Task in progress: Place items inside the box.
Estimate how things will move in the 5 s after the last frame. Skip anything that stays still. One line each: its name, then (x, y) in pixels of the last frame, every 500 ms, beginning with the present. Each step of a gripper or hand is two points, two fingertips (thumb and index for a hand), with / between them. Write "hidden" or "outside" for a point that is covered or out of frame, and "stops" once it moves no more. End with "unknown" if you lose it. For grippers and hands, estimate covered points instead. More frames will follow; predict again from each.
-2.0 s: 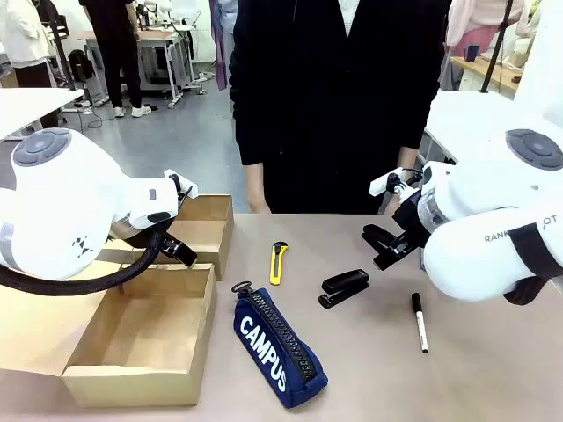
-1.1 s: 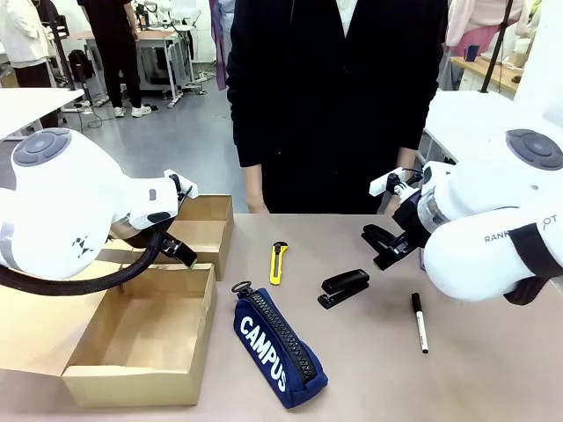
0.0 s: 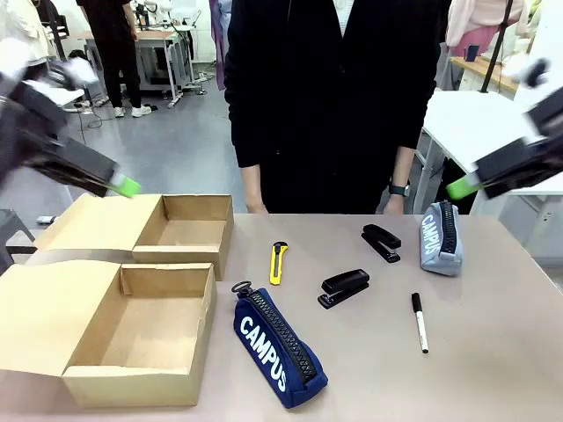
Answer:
light blue pencil case: (441, 238) (441, 238) (441, 238) (441, 238) (441, 238) (442, 239) (383, 207) (324, 174) (198, 193) (172, 222) (173, 230)
hand on the left: (267, 223)/(260, 236) (266, 223)/(259, 236) (266, 223)/(259, 236) (267, 223)/(260, 236) (267, 223)/(261, 236) (268, 223)/(262, 236) (284, 183)/(284, 199) (300, 143)/(306, 163) (196, 163)/(181, 165) (176, 201)/(159, 199) (182, 217)/(161, 214)
hand on the right: (381, 221)/(387, 234) (381, 221)/(387, 234) (381, 221)/(387, 234) (405, 221)/(417, 233) (429, 222)/(448, 231) (440, 240)/(458, 250) (383, 196)/(391, 205) (326, 153)/(324, 161) (351, 202)/(355, 214) (373, 219)/(379, 233) (364, 218)/(370, 232)
robot's left gripper: (115, 179)/(91, 181) outside outside stops
robot's right gripper: (497, 194)/(470, 183) outside outside outside outside outside outside outside (510, 226)/(491, 209) (446, 235)/(420, 225) (438, 235)/(410, 229)

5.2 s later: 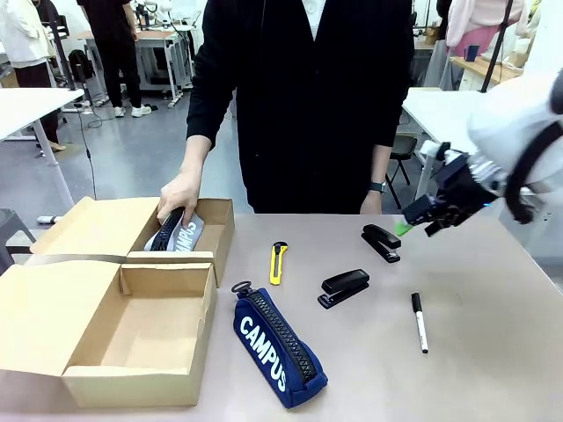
black stapler: (381, 243) (381, 243) (381, 243) (381, 243) (383, 243) (391, 243) (427, 250) (469, 269) (444, 267) (369, 242) (310, 249)
yellow utility knife: (278, 263) (278, 263) (278, 263) (278, 263) (278, 263) (278, 263) (278, 263) (278, 263) (277, 260) (270, 250) (232, 245)
hand on the left: (185, 223)/(162, 220) (269, 186)/(266, 195) (240, 208)/(235, 220) (234, 218)/(228, 232) (245, 217)/(240, 233) (260, 215)/(255, 230) (281, 215)/(274, 234) (293, 234)/(284, 257) (290, 247)/(278, 269) (279, 237)/(269, 260) (241, 234)/(233, 253)
robot's right gripper: (417, 232)/(389, 229) (398, 232)/(368, 233) (397, 235)/(367, 237) (383, 237)/(367, 239) (378, 242)/(371, 243) (384, 243)/(373, 244) (424, 246)/(411, 245) (469, 281)/(460, 278) (462, 284)/(450, 279) (352, 250)/(337, 241) (347, 248)/(332, 239)

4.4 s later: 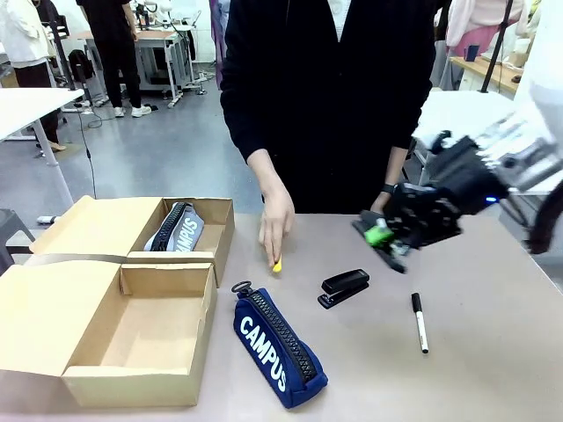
black stapler: (381, 241) (322, 248) (263, 255) (220, 264) (188, 278) (167, 297) (162, 322) (165, 339) (168, 348) stops
yellow utility knife: (278, 251) (240, 246) (201, 240) hidden hidden hidden hidden hidden hidden hidden (211, 243)
hand on the left: (287, 237)/(276, 261) (249, 235)/(240, 254) (210, 232)/(204, 247) (222, 212)/(207, 225) (230, 205)/(216, 218) (234, 207)/(226, 220) outside outside outside outside (255, 213)/(249, 227)
hand on the right: (369, 217)/(375, 232) outside outside outside outside outside outside outside outside outside (334, 227)/(346, 232)
robot's right gripper: (369, 248)/(355, 238) (351, 250)/(336, 240) (256, 261)/(238, 253) (202, 273)/(182, 265) (193, 291)/(172, 282) (171, 301)/(151, 293) (163, 320)/(143, 314) (180, 320)/(128, 306) (181, 315)/(129, 301) (185, 287)/(130, 267) (237, 245)/(198, 196)

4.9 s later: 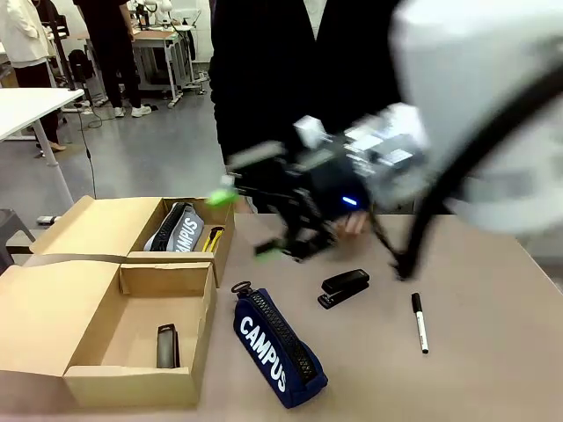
black stapler: (344, 288) hidden hidden hidden (203, 199) (199, 231) (200, 235) (203, 236) stops
hand on the left: (252, 216)/(247, 229) (264, 202)/(255, 218) (277, 188)/(263, 207) (289, 174)/(271, 195) (211, 204)/(192, 214) (208, 234)/(188, 234) (209, 241)/(189, 243) (211, 242)/(191, 247) (248, 188)/(241, 198) (249, 205)/(242, 220) (241, 214)/(234, 230)
hand on the right: (337, 231)/(349, 236) (323, 210)/(331, 220) (308, 188)/(313, 204) (294, 167)/(295, 188) (339, 193)/(340, 201) (374, 217)/(379, 231) (368, 216)/(375, 231) (368, 216)/(374, 231) (364, 216)/(370, 231) (352, 216)/(359, 231) (352, 216)/(358, 231)
robot's right gripper: (232, 244)/(191, 195) (237, 245)/(198, 196) (237, 245)/(198, 196) (277, 264)/(248, 212) (335, 202)/(330, 138) (470, 142)/(502, 75) outside outside outside outside (549, 274)/(550, 219)

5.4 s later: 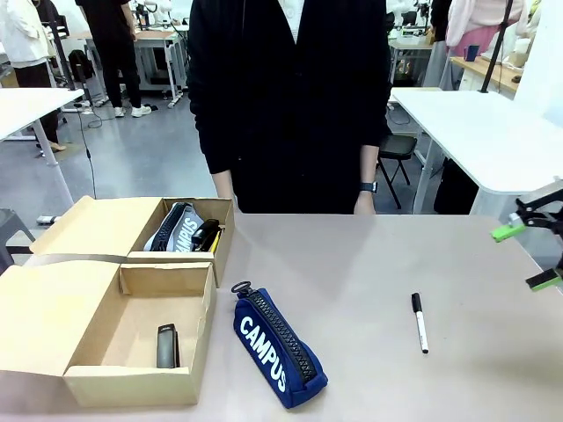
white marker with black cap: (421, 323) (421, 323) (421, 323) (410, 295) (352, 215) (313, 188) (216, 200) hidden hidden hidden hidden
hand on the left: (238, 215)/(230, 230) (246, 215)/(239, 231) (251, 215)/(245, 229) (258, 212)/(251, 226) (300, 186)/(301, 203) (304, 180)/(315, 188) (213, 198)/(207, 197) (218, 198)/(209, 199) (251, 194)/(246, 198) (285, 189)/(282, 198) (260, 201)/(256, 213)
hand on the right: (354, 217)/(360, 232) (341, 207)/(345, 217) (387, 282)/(400, 303) (399, 276)/(406, 298) (349, 200)/(347, 212) (325, 169)/(324, 184) (359, 203)/(363, 217) (367, 214)/(373, 227) (366, 214)/(372, 228) (365, 215)/(371, 229) outside
robot's right gripper: (522, 283)/(494, 236) (498, 294)/(470, 254) (539, 284)/(535, 251) outside outside outside outside (561, 248)/outside (436, 223)/(455, 202) (277, 307)/(252, 316) (269, 327)/(240, 338)

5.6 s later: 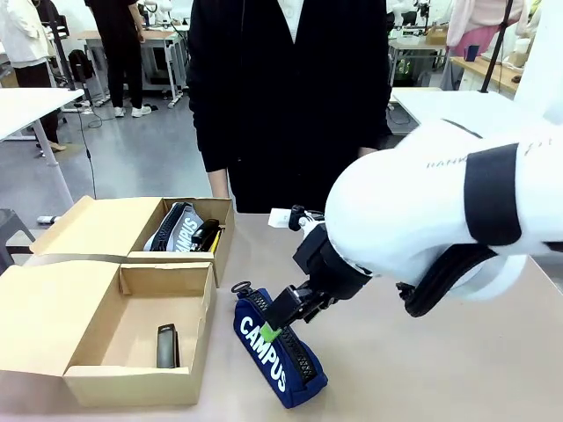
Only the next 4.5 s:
navy blue pencil case: (279, 346) (279, 346) (279, 346) (277, 348) (275, 349) (280, 346) (282, 338) (280, 326) (278, 318) (277, 320)
cardboard box with lid: (141, 237) (141, 237) (141, 237) (141, 237) (141, 237) (156, 227) (169, 224) (175, 231) (180, 237) (181, 238)
hand on the left: (230, 216)/(223, 230) (230, 216)/(223, 230) (239, 215)/(232, 230) (208, 201)/(195, 214) (167, 187)/(150, 195) (155, 177)/(147, 176) (174, 180)/(167, 174) (205, 189)/(193, 187) (230, 196)/(215, 198) (229, 198)/(220, 204)
hand on the right: outside outside (347, 202)/(345, 220) (242, 200)/(237, 217) (132, 212)/(125, 237) (115, 214)/(105, 239) (142, 215)/(136, 234) (179, 222)/(179, 242) (208, 230)/(214, 249) (212, 236)/(220, 251)
robot's right gripper: (297, 316)/(260, 330) (299, 316)/(258, 330) (286, 344)/(246, 360) (280, 348)/(249, 360) (278, 350)/(257, 357) (283, 353)/(280, 354) (276, 341)/(272, 341) (268, 333)/(265, 332) (272, 329)/(269, 327) (272, 330)/(268, 329)

